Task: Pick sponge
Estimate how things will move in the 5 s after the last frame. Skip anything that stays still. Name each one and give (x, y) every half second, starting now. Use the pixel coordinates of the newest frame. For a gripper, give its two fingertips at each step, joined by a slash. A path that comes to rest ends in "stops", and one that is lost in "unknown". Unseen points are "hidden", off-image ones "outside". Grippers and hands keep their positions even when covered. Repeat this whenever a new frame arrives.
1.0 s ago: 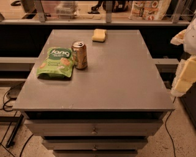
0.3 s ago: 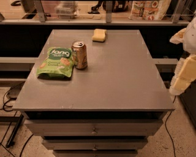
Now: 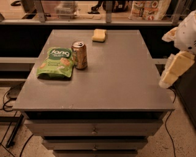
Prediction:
robot gripper: (163, 86)/(163, 77) (153, 76)/(153, 68) (146, 68)/(146, 60) (137, 60)/(139, 53) (123, 48)/(125, 42) (115, 45)/(118, 39) (111, 43)/(114, 37) (104, 43)/(108, 37) (98, 40)/(102, 34) (91, 39)/(96, 33) (88, 40)/(94, 33)

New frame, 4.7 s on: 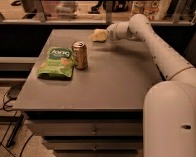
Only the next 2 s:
yellow sponge: (100, 35) (100, 35) (98, 33) (97, 27) (96, 13)
robot gripper: (89, 38)/(94, 32) (87, 40)/(94, 33) (89, 38)/(93, 32) (91, 31)/(92, 26) (91, 18)/(92, 12)

